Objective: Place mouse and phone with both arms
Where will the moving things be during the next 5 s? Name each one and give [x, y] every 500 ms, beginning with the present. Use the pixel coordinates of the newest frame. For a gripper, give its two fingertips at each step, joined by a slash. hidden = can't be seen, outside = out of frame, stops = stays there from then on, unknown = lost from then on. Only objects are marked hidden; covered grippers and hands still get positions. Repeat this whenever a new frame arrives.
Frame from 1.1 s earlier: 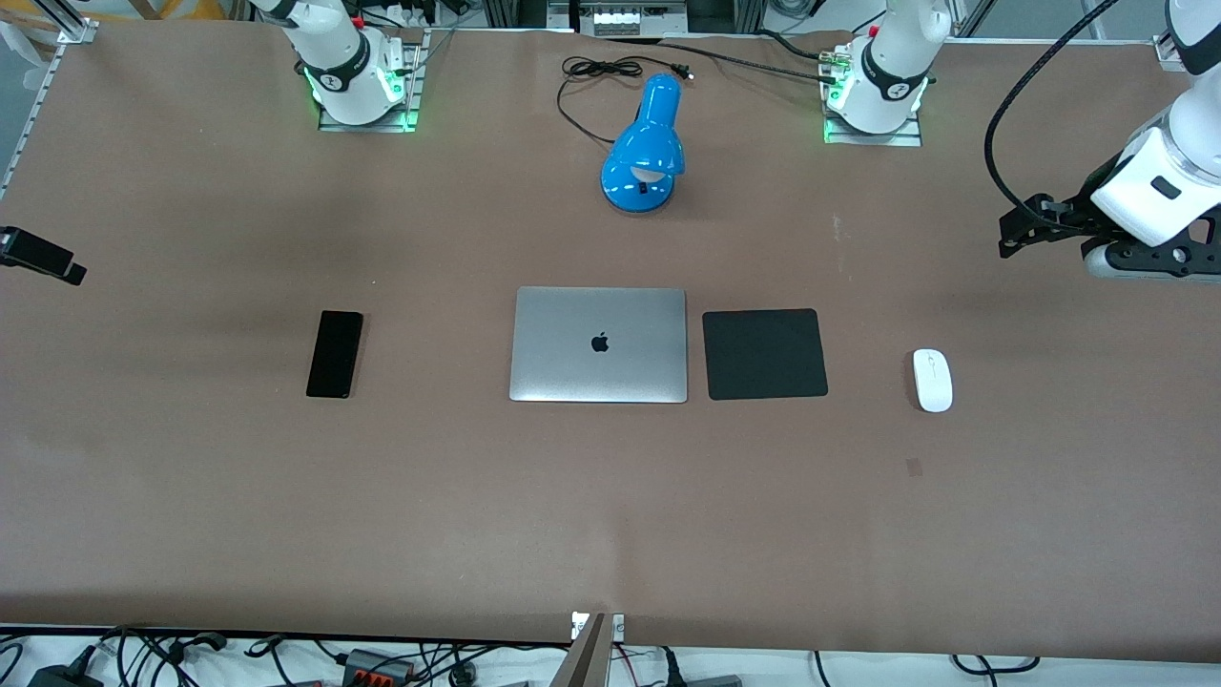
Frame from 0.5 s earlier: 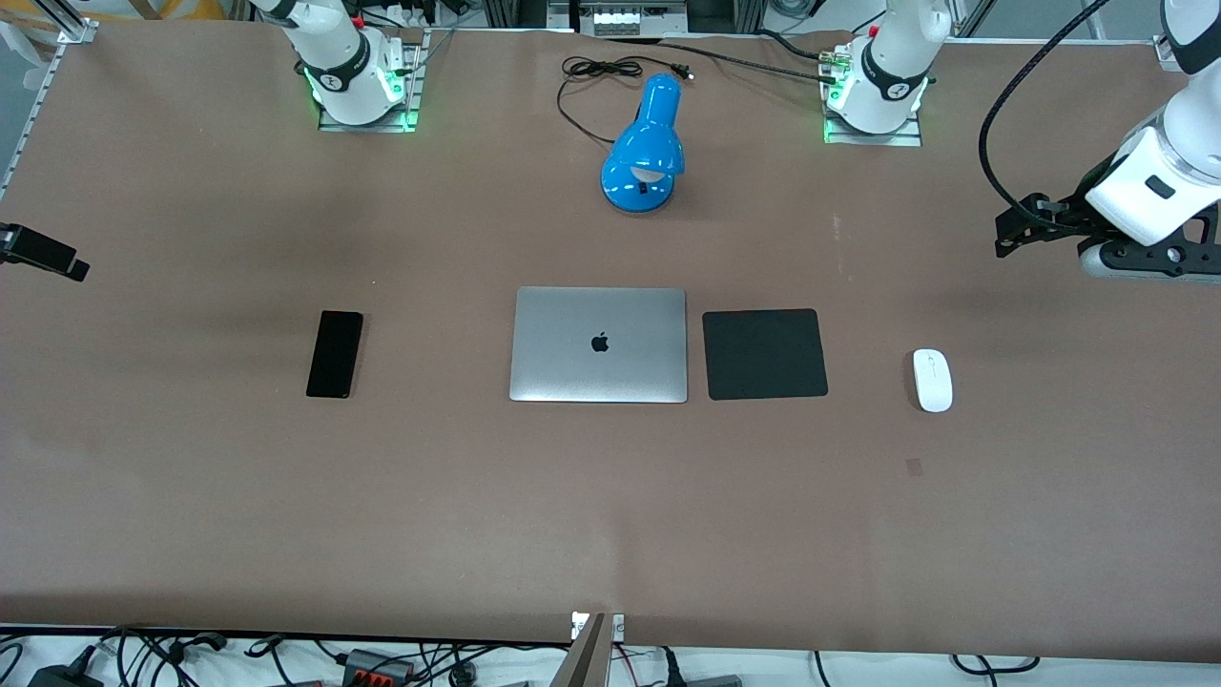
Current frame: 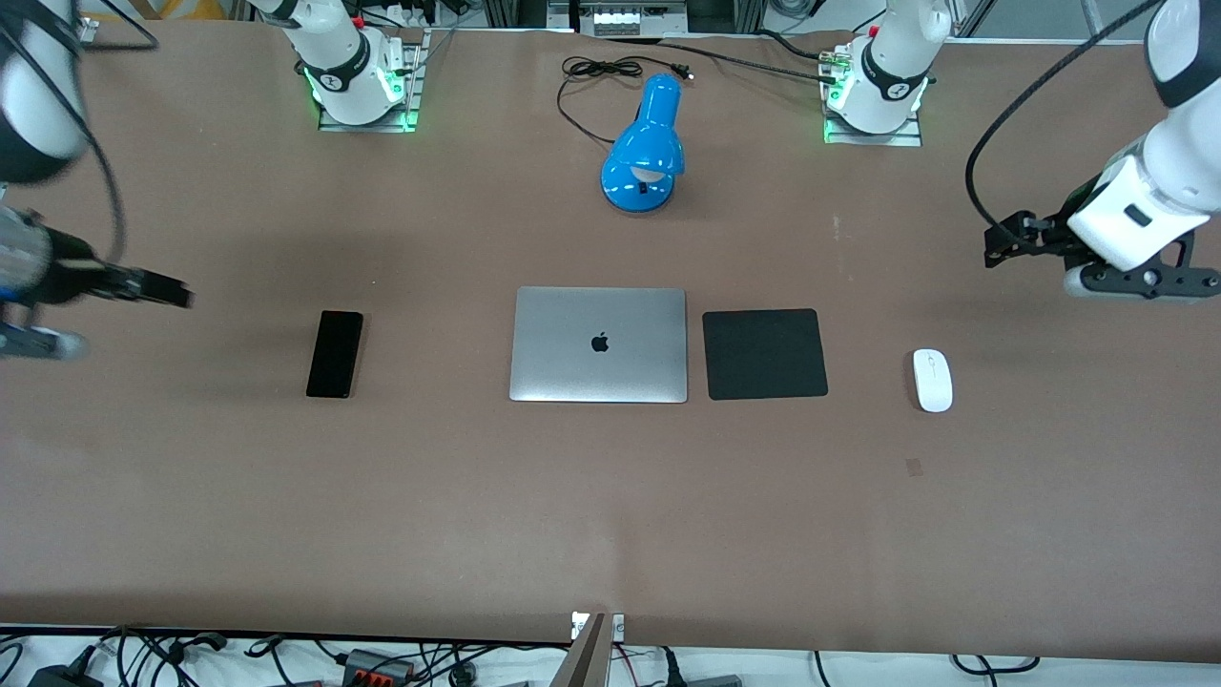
black phone: [336, 353] [336, 353] [336, 353] [336, 353] [336, 353] [336, 353] [382, 361] [440, 360] stops
white computer mouse: [931, 380] [931, 380] [931, 380] [931, 380] [932, 381] [938, 390] [944, 378] [855, 368] [793, 366] [783, 364] [779, 363]
robot's left gripper: [989, 262]/[1061, 265] [977, 312]/[1038, 312] [927, 368]/[978, 373] [906, 378]/[955, 386] [905, 379]/[952, 386] [916, 389]/[948, 394] [939, 374]/[976, 382] [828, 355]/[865, 361] [774, 369]/[806, 372] [767, 367]/[798, 370] [756, 363]/[795, 366]
robot's right gripper: [126, 296]/[191, 303] [250, 362]/[302, 371] [292, 357]/[340, 368] [299, 354]/[346, 365] [310, 350]/[356, 360] [314, 347]/[360, 357] [346, 362]/[386, 368] [444, 351]/[485, 350] [429, 357]/[469, 358] [422, 371]/[470, 377] [261, 388]/[310, 416]

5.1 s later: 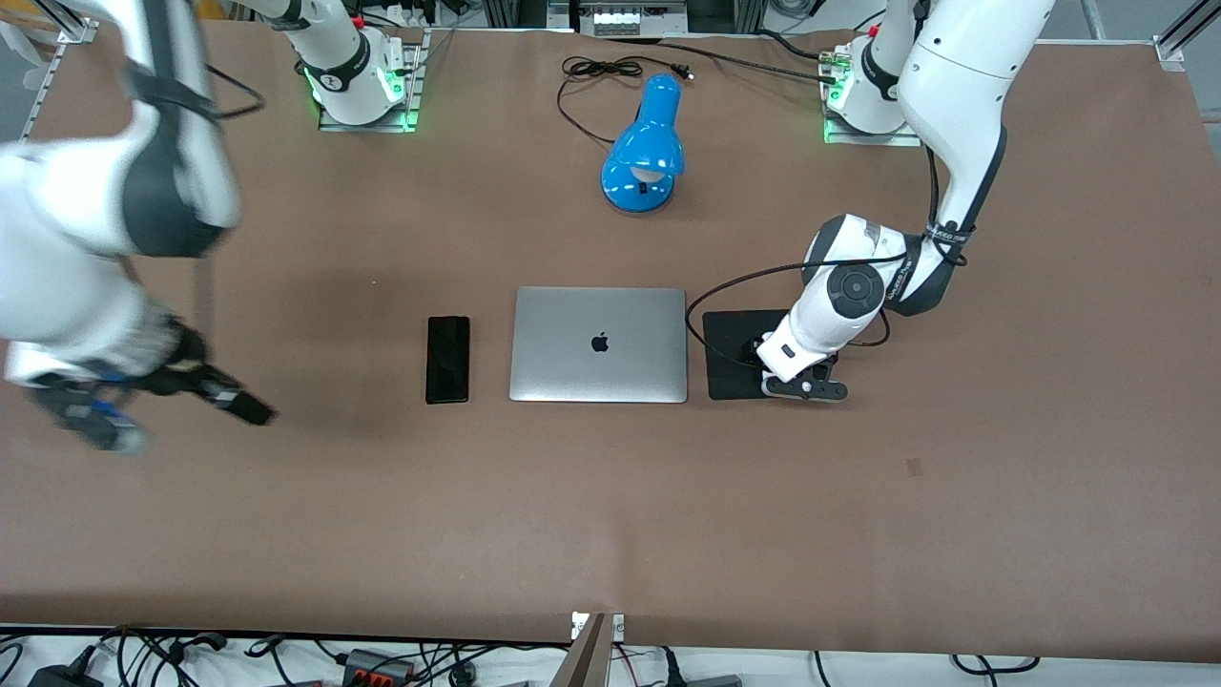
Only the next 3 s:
robot's left gripper: [754, 363]/[798, 367] [793, 375]/[848, 377] [942, 302]/[1011, 313] [981, 268]/[1055, 279] [1011, 275]/[1090, 283] [1010, 267]/[1084, 266] [991, 257]/[1063, 258]
robot's right gripper: [219, 383]/[266, 415] [94, 291]/[147, 330] [63, 270]/[122, 302] [71, 266]/[138, 289] [78, 266]/[145, 287] [78, 266]/[149, 278] [74, 264]/[146, 277]

